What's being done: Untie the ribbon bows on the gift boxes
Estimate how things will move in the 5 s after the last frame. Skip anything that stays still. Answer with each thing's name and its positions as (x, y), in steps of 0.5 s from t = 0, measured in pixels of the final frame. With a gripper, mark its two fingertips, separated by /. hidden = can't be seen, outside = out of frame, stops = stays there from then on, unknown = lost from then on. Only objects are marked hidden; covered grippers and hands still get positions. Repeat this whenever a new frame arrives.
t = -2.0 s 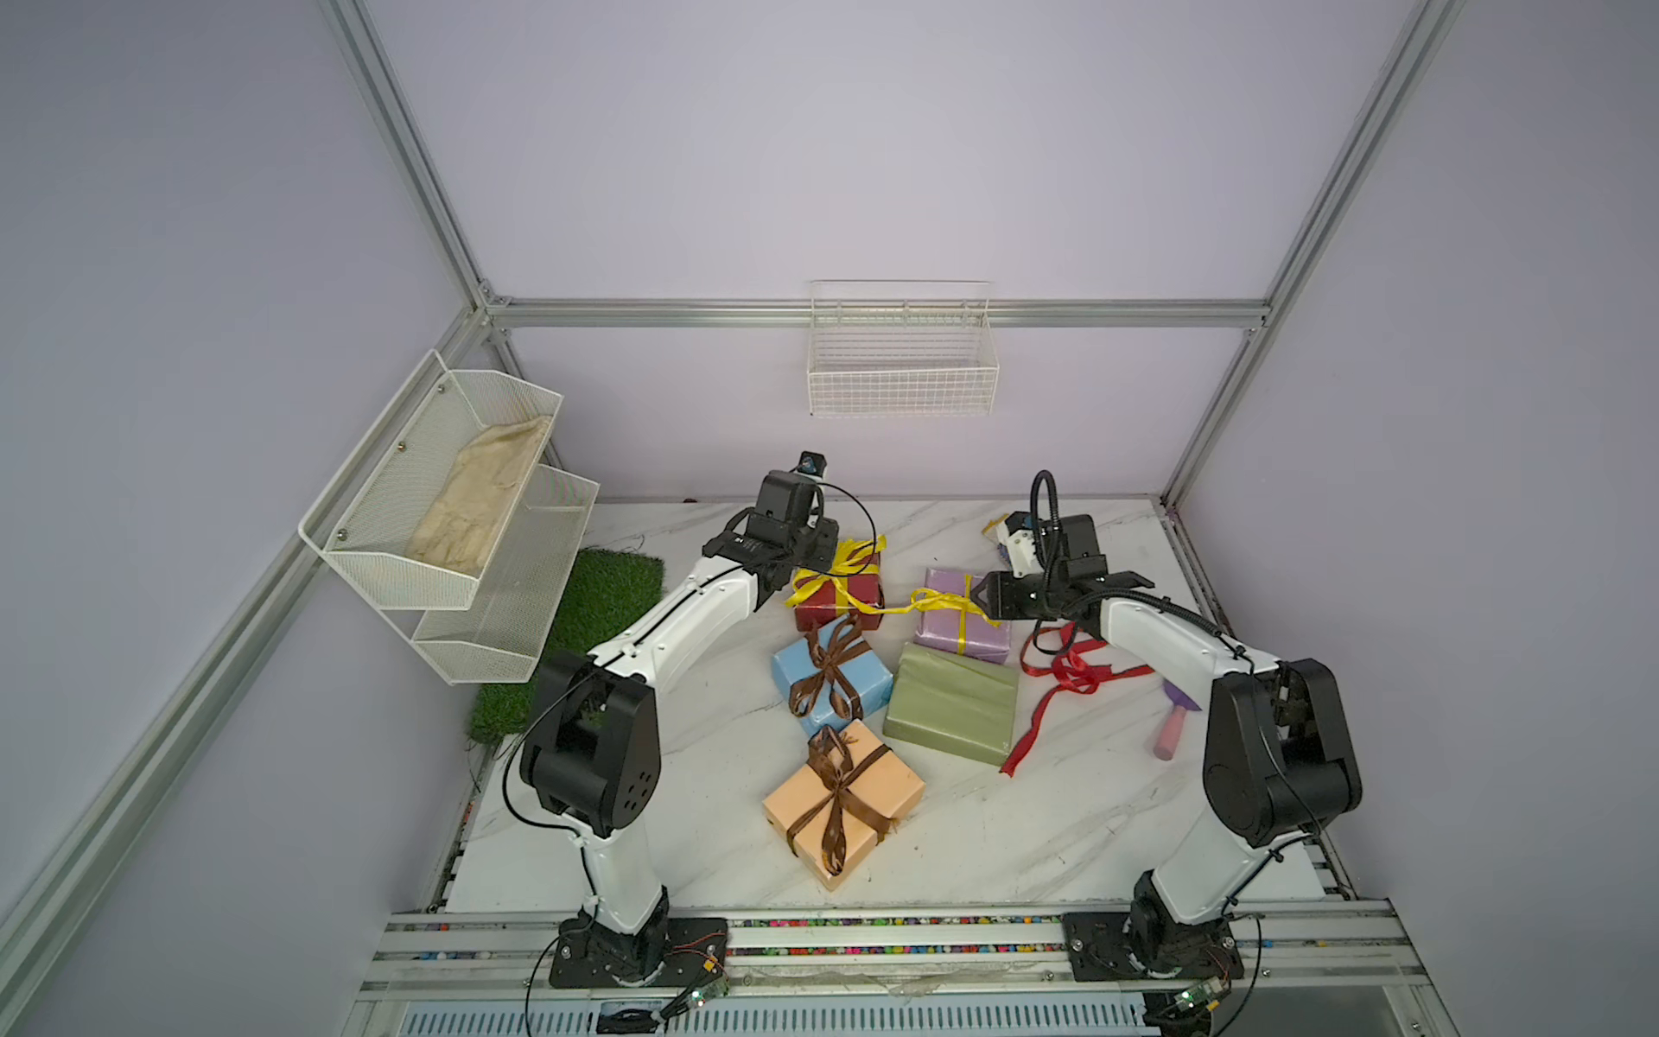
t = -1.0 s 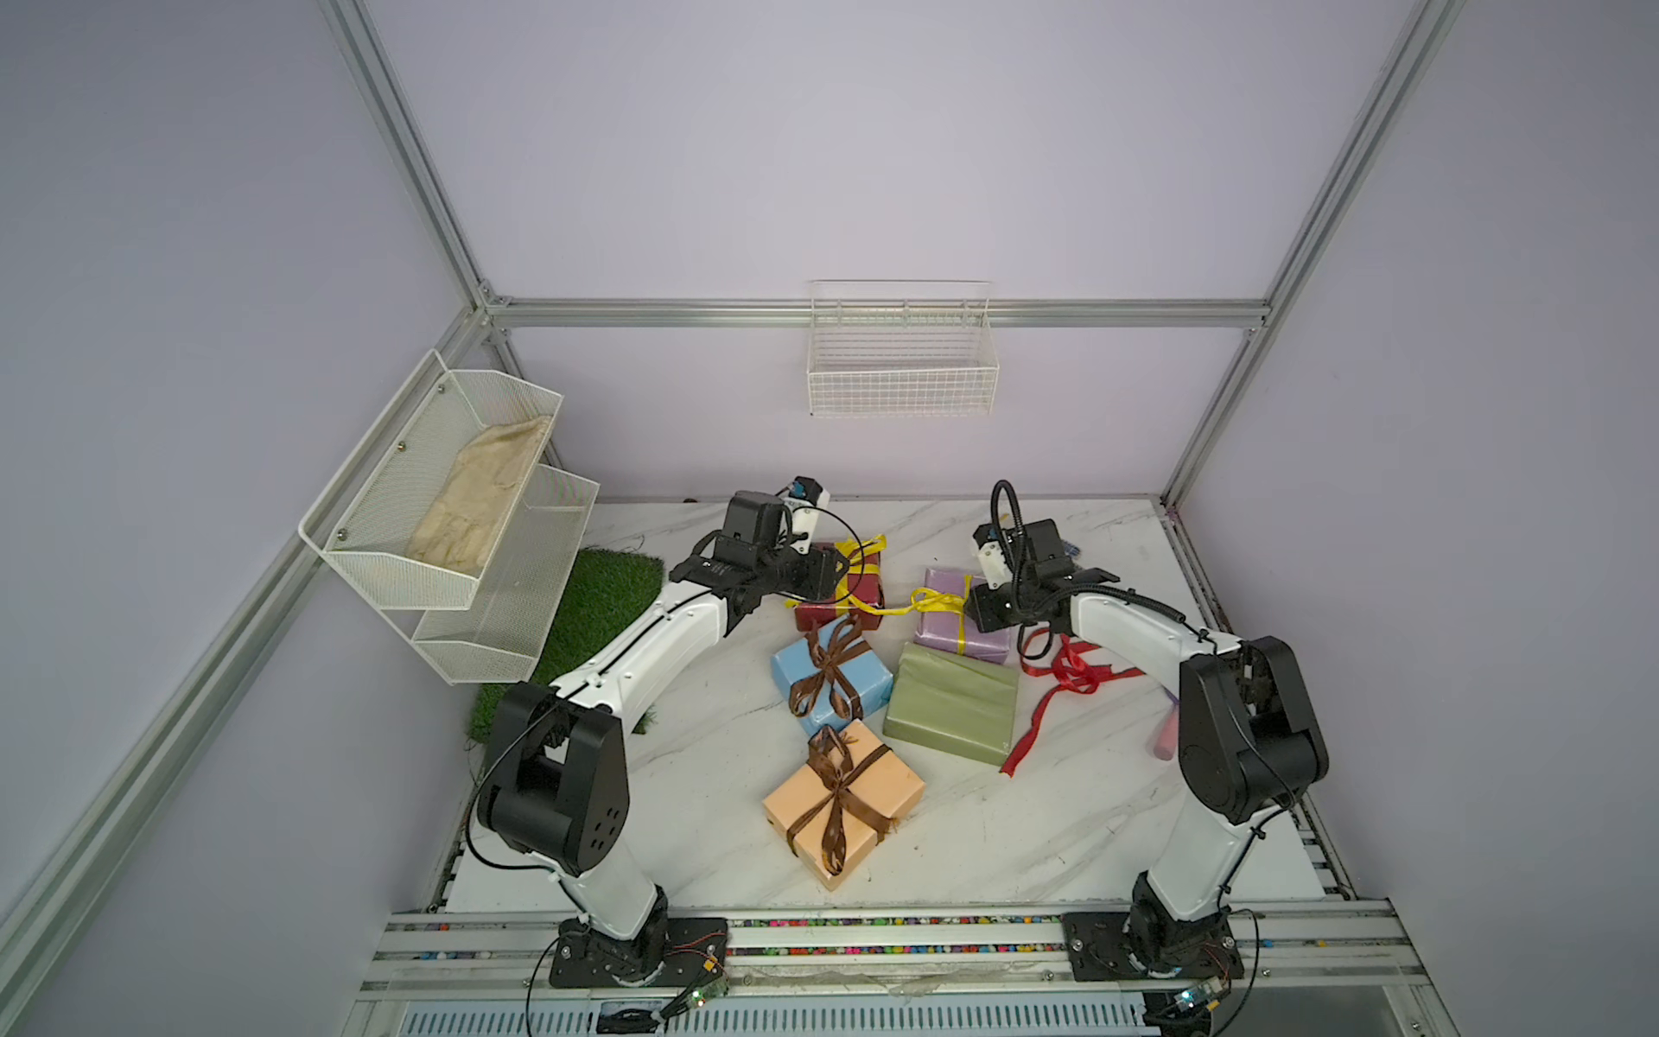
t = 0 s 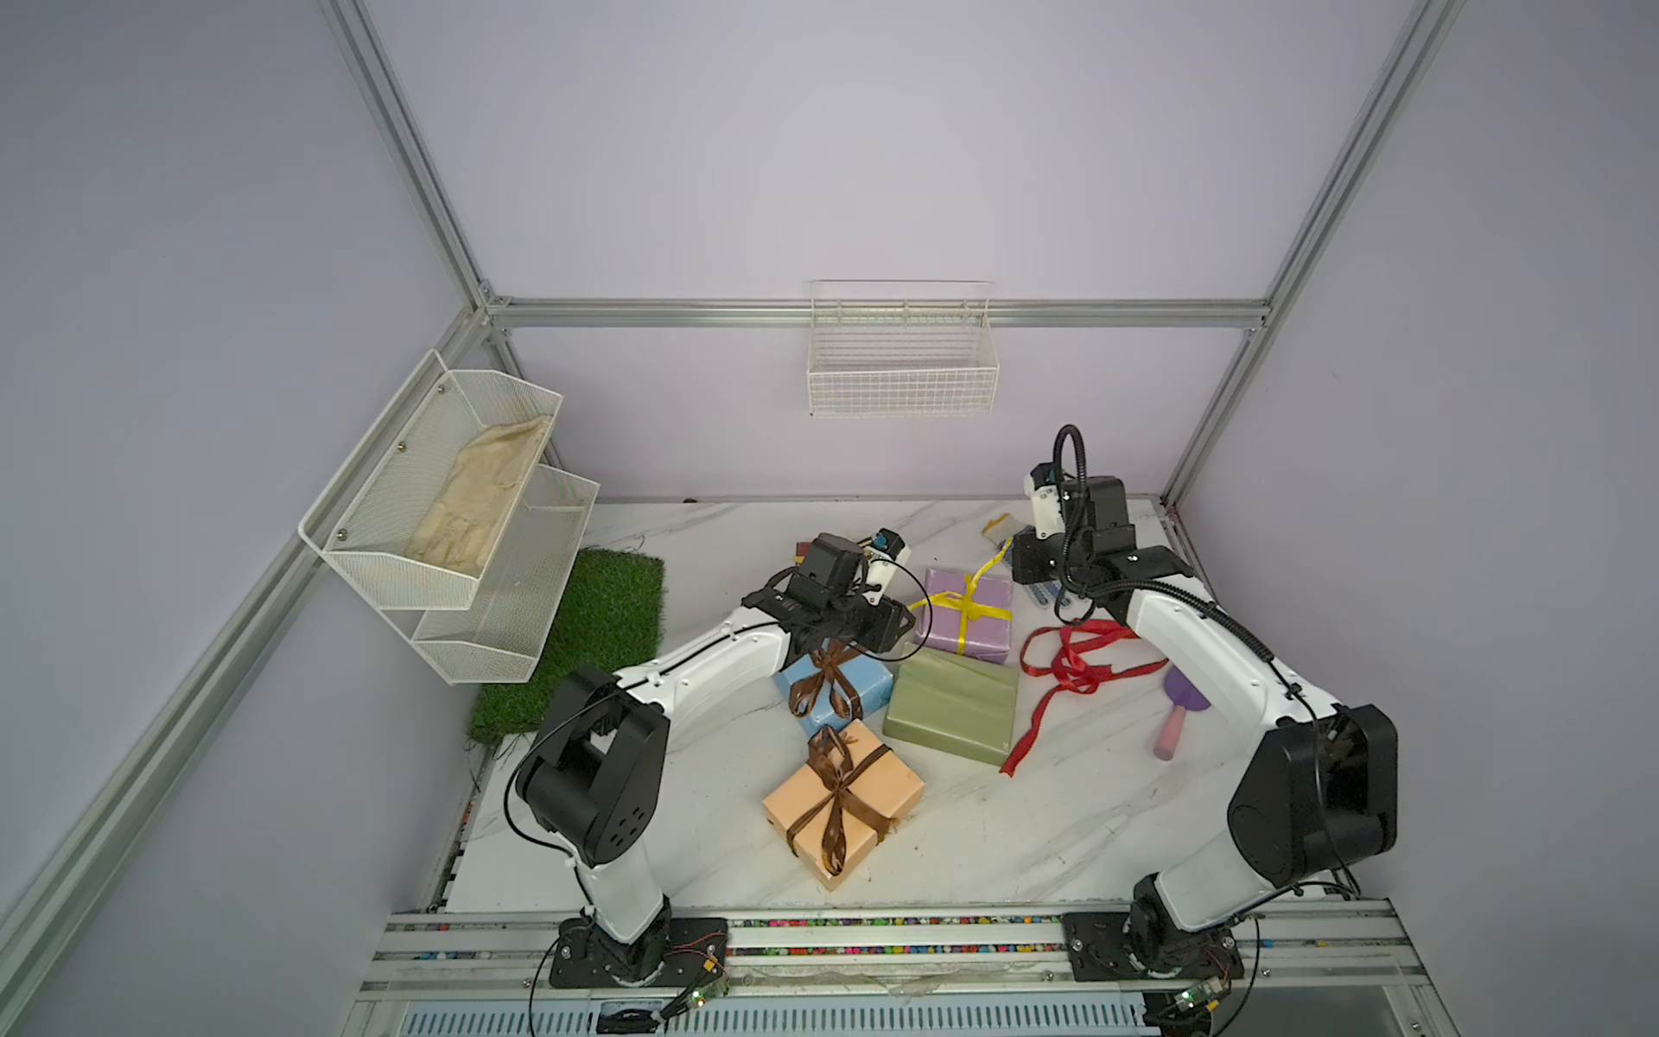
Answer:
robot's left gripper: (891, 609)/(914, 622) (904, 620)/(925, 631) (914, 613)/(932, 622) (920, 608)/(933, 615) stops
robot's right gripper: (1017, 545)/(1017, 544) (1070, 545)/(1099, 546) (1018, 571)/(1048, 574) (960, 606)/(981, 608) (954, 620)/(972, 622) (958, 613)/(958, 613) (965, 614)/(965, 614) (970, 686)/(971, 686) (992, 686)/(1021, 686) (997, 624)/(1015, 622) (1007, 602)/(1017, 601)

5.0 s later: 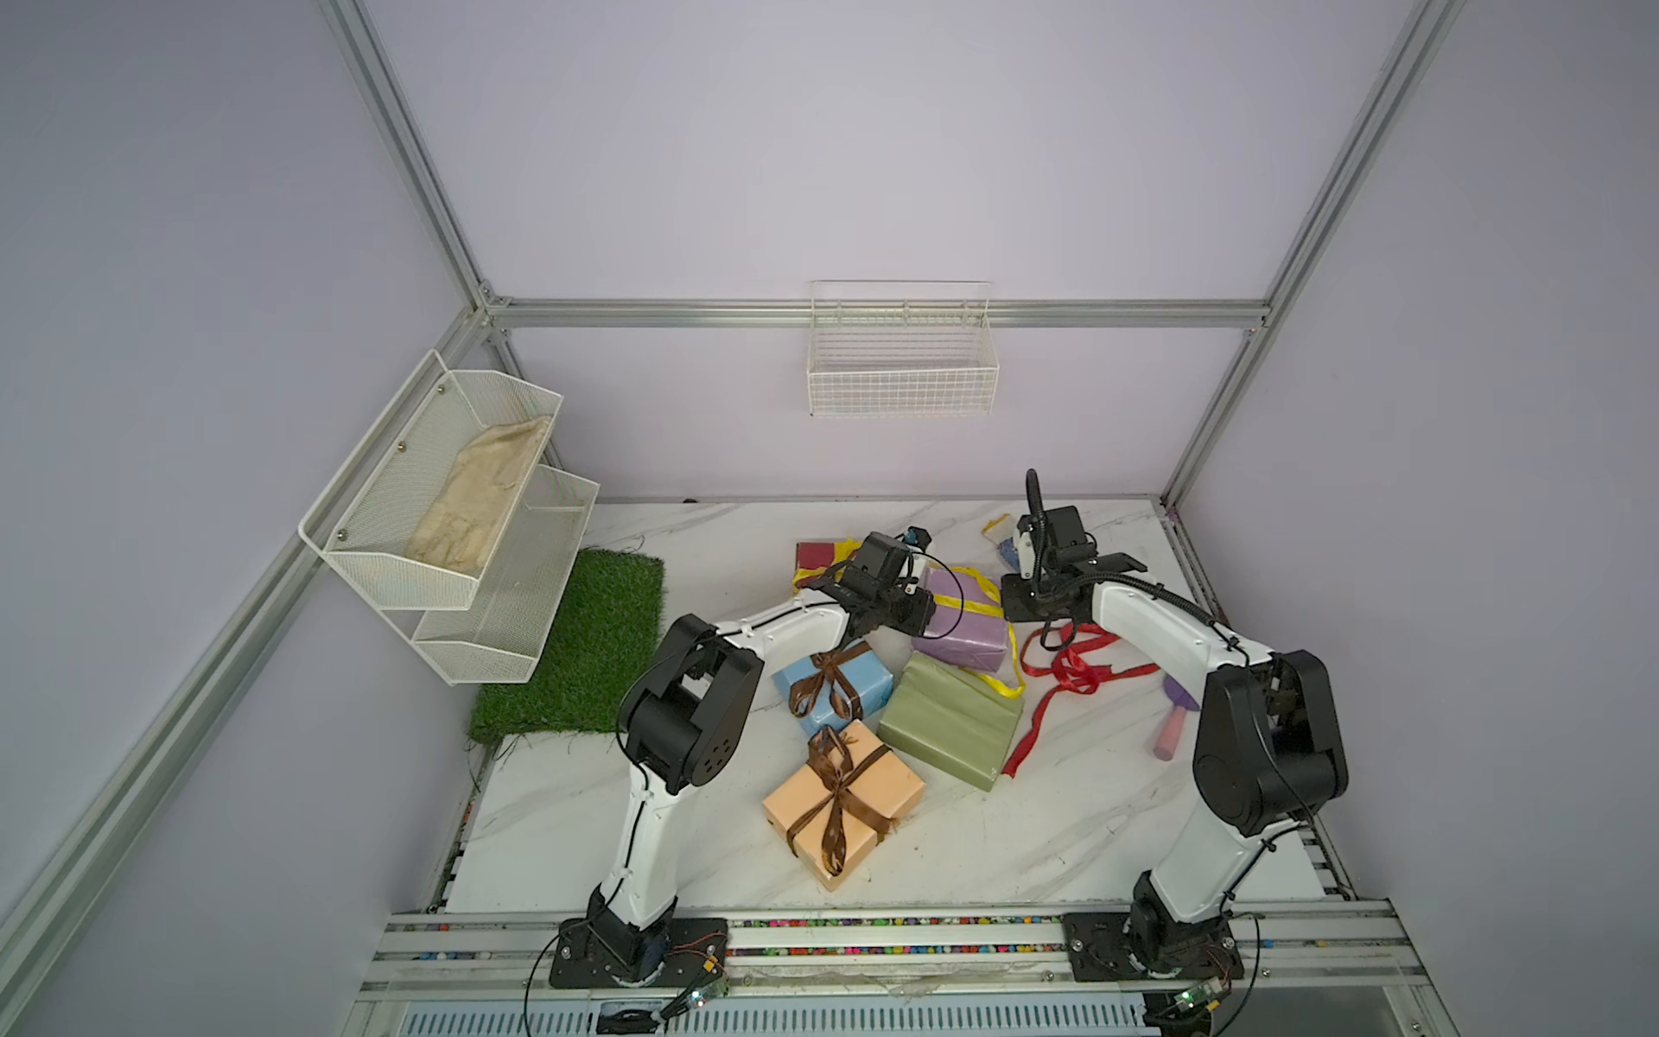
robot's right gripper: (1007, 602)/(1017, 601) (997, 595)/(1009, 595) (996, 600)/(1000, 600) (1024, 570)/(1027, 570) (1045, 575)/(1046, 575) (1019, 581)/(1020, 581) (986, 611)/(997, 609) (983, 625)/(996, 623) (967, 616)/(990, 610) stops

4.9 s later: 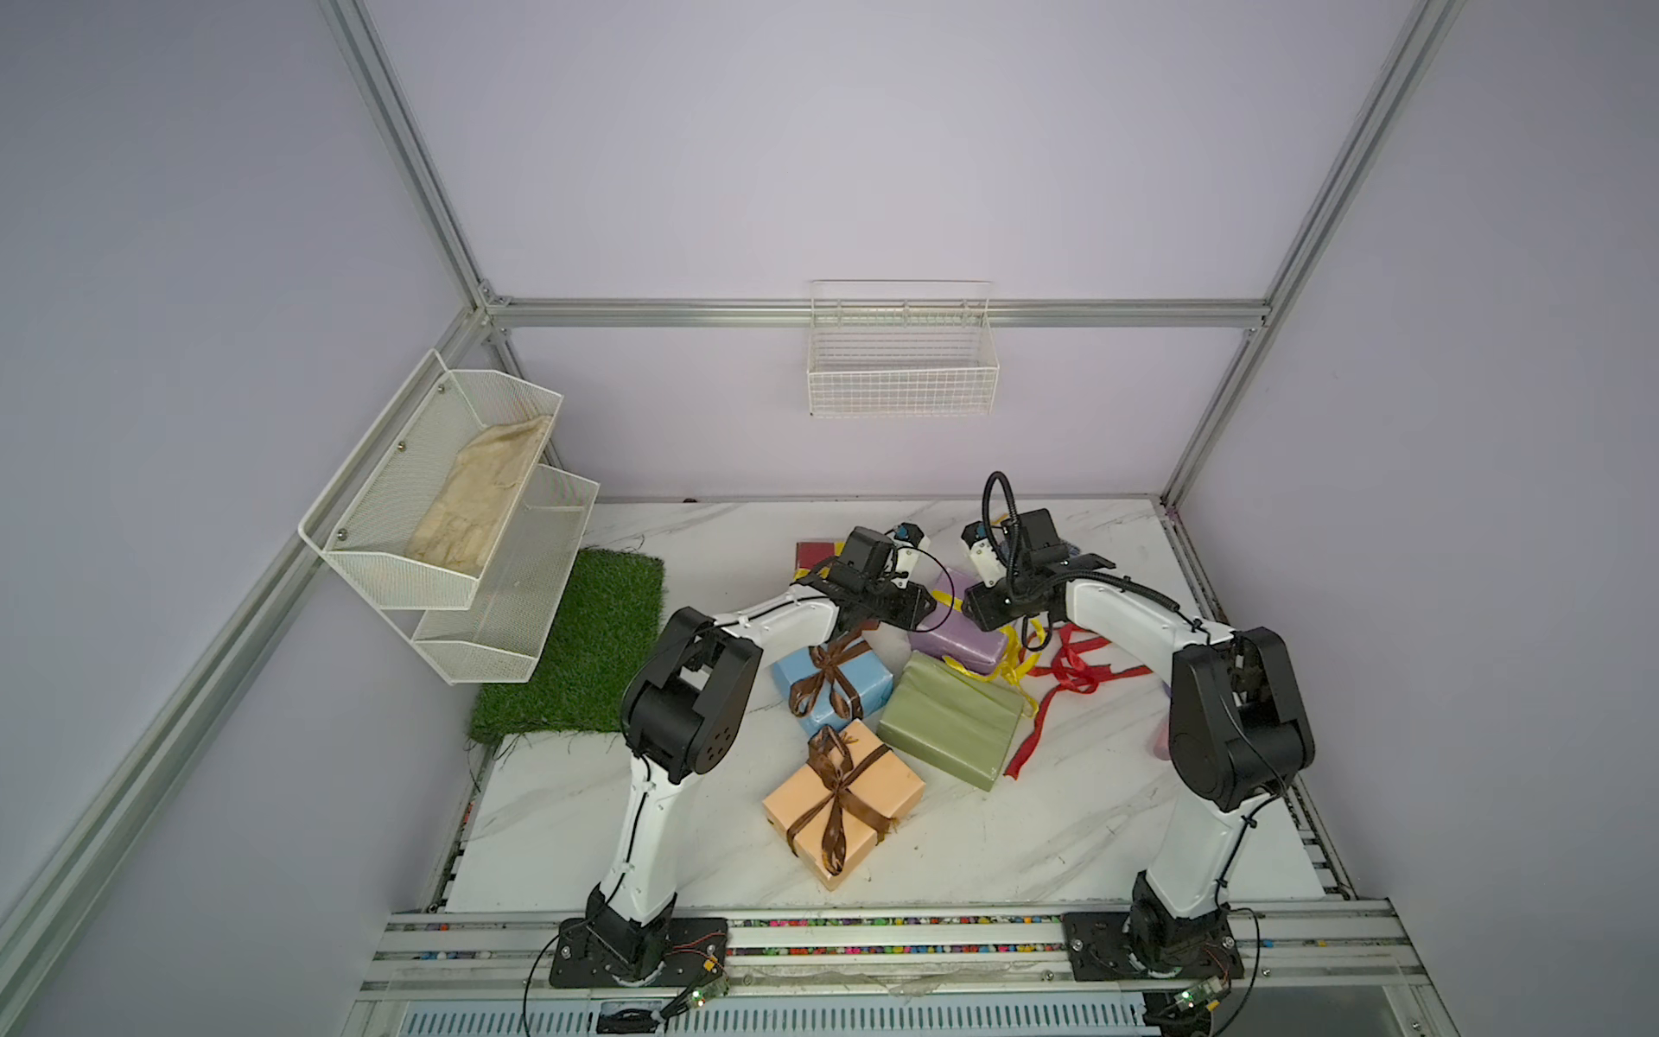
yellow ribbon: (993, 640) (993, 640) (993, 640) (997, 639) (1003, 619) (1001, 572) (1018, 524) (1063, 472) (1137, 454) (1189, 443) (1206, 443)
robot's right gripper: (961, 612)/(980, 602) (958, 613)/(976, 603) (959, 609)/(964, 606) (958, 606)/(958, 606) (970, 548)/(970, 547) (991, 471)/(992, 471) (1054, 384)/(1055, 384) (1151, 276)/(1153, 275) (1253, 214)/(1255, 213) (1347, 167)/(1349, 167) (1365, 164)/(1368, 164)

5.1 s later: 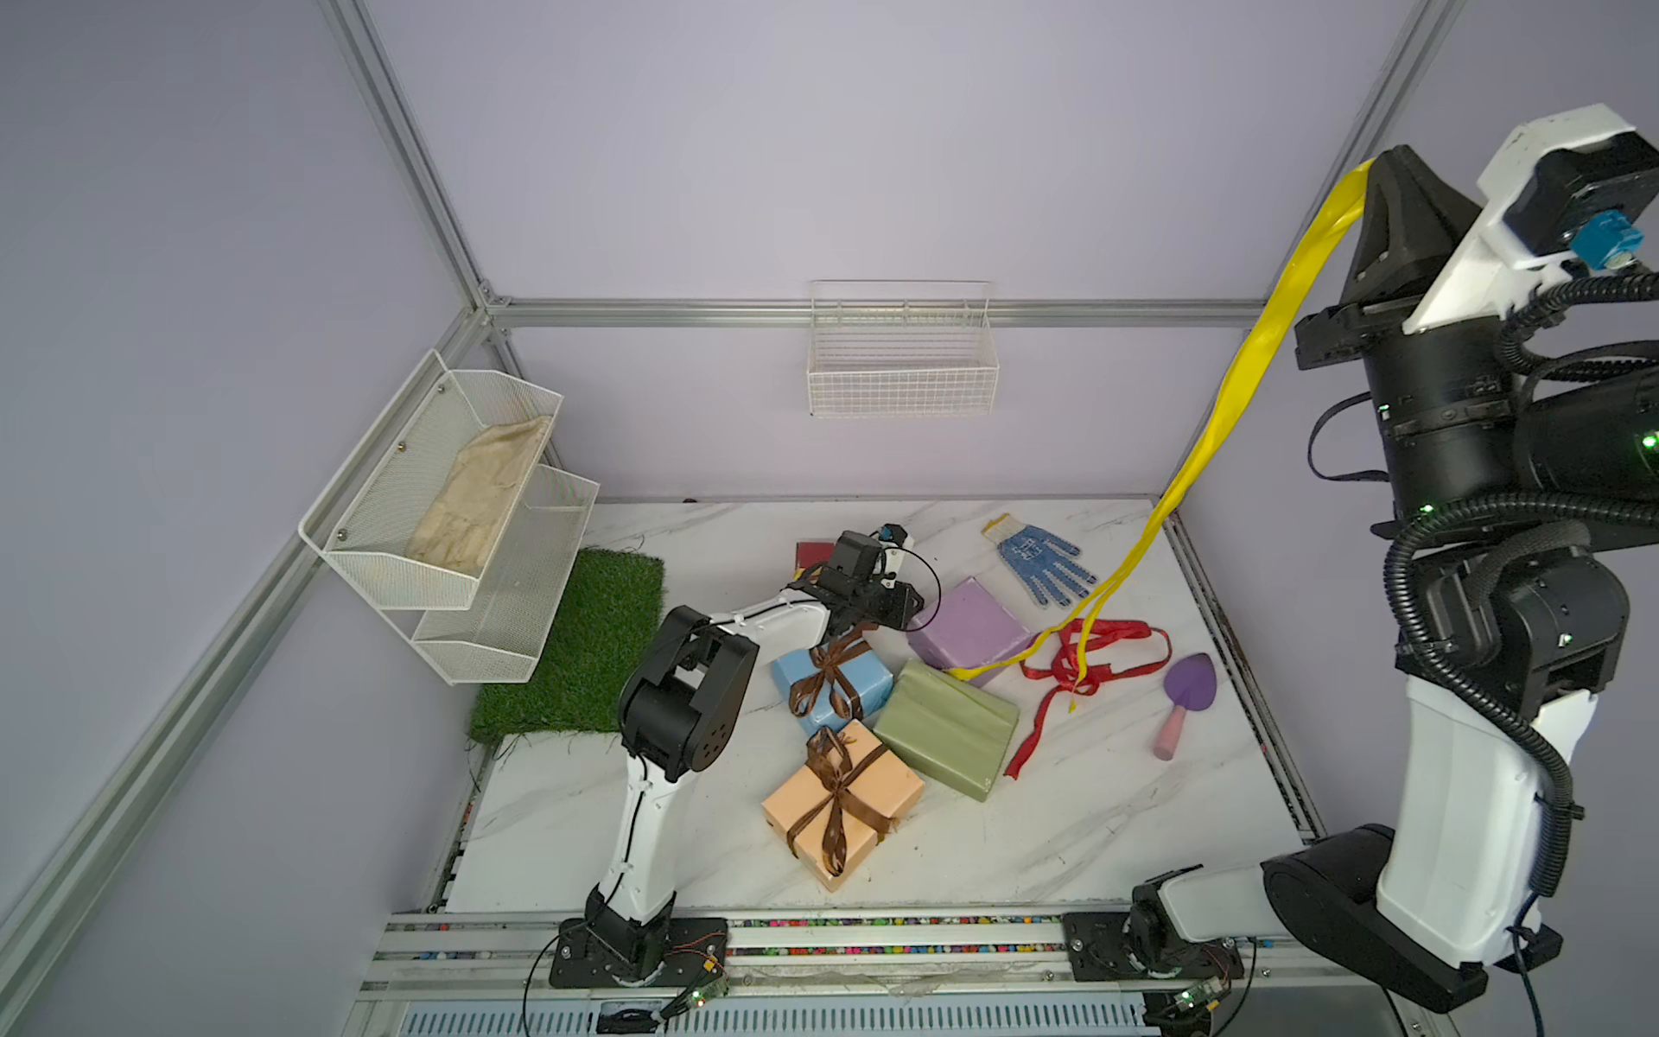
yellow ribbon: (1208, 443) (1239, 423) (1174, 508) (1109, 633) (1086, 677) stops
robot's left gripper: (914, 600)/(924, 602) (910, 600)/(921, 602) (903, 577)/(916, 580) (868, 550)/(892, 556) (820, 569)/(849, 575) (806, 568)/(836, 572) (791, 576)/(821, 578) (788, 589)/(817, 590) (789, 612)/(815, 614) (801, 626)/(827, 628) (804, 635)/(823, 638)
robot's right gripper: (1375, 159)/(1377, 159) (1462, 95)/(1465, 95) (1279, 231)/(1281, 231) (1174, 450)/(1175, 450) (1130, 546)/(1131, 546) (1097, 611)/(1098, 612) (1072, 626)/(1103, 627) (1012, 588)/(1052, 587) (888, 622)/(905, 617) (858, 660)/(878, 653) (854, 666)/(875, 658)

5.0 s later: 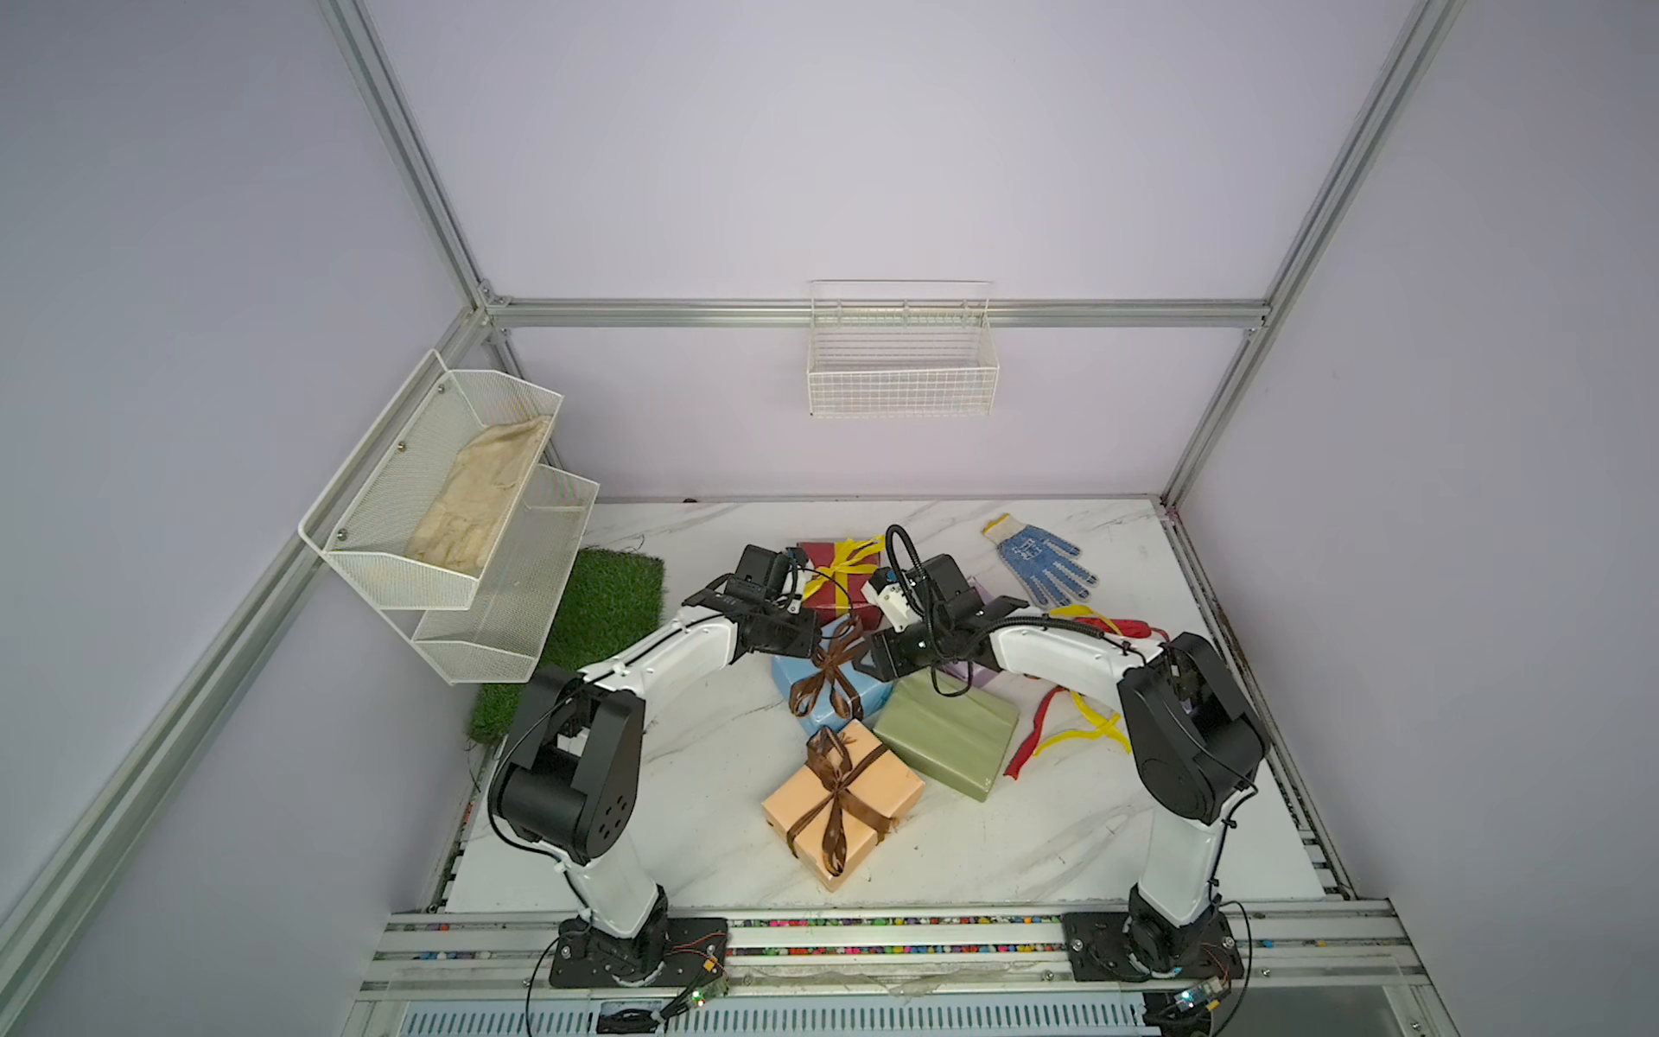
robot's left gripper: (805, 635)/(822, 638) (810, 634)/(811, 634) (806, 637)/(809, 637) (806, 635)/(813, 636) (807, 629)/(807, 629) (791, 604)/(791, 605) (736, 547)/(736, 547) (698, 534)/(699, 534) (697, 538)/(698, 538) (696, 560)/(716, 558) (707, 579)/(741, 576)

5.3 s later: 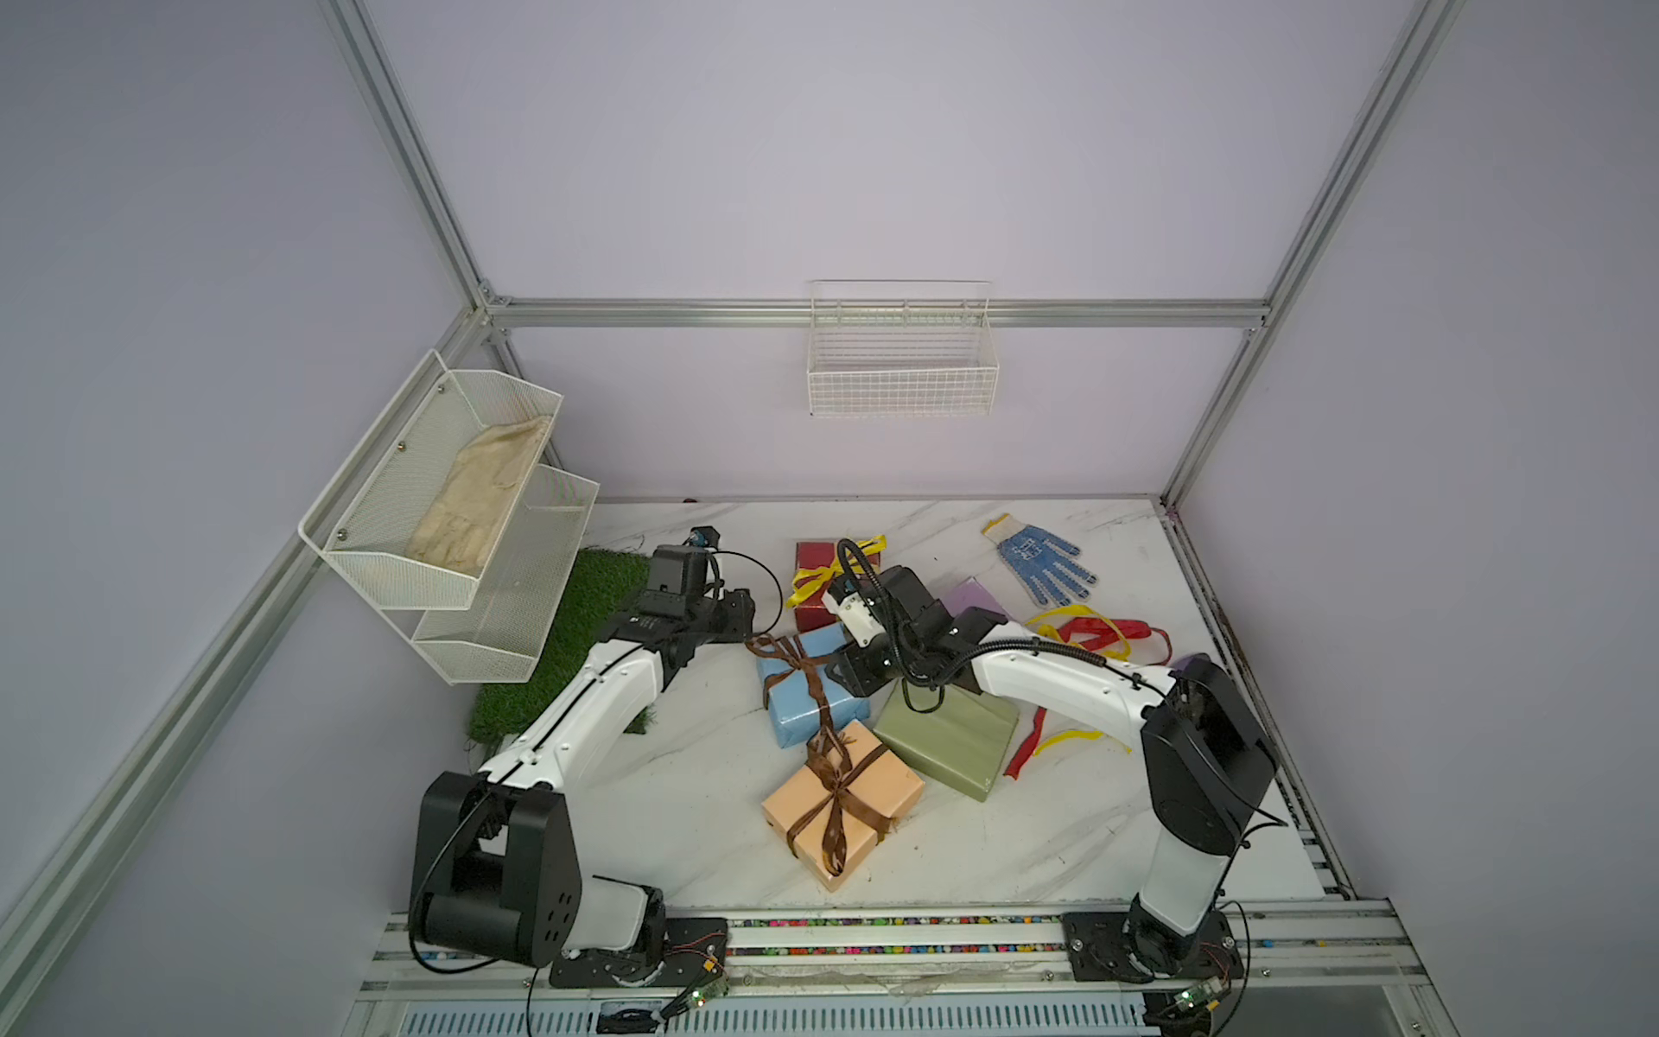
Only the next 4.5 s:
blue gift box: (814, 684) (819, 687) (822, 687) (835, 692) stops
brown ribbon: (804, 671) (806, 674) (809, 674) (827, 679) (832, 678) (842, 676) (861, 679) stops
robot's left gripper: (721, 608)/(754, 606) (742, 651)/(766, 650) (762, 654)/(779, 654) (781, 664)/(795, 664) (788, 667)/(801, 668) (789, 667)/(802, 667) (798, 671)/(811, 672) (821, 686)/(833, 689) stops
robot's right gripper: (826, 674)/(846, 661) (801, 685)/(818, 674) (809, 679)/(810, 679) (826, 669)/(826, 669) (837, 664)/(838, 663) (947, 611)/(947, 610) (958, 656)/(979, 644) (888, 668)/(916, 652) (877, 675)/(906, 663) (869, 685)/(899, 673)

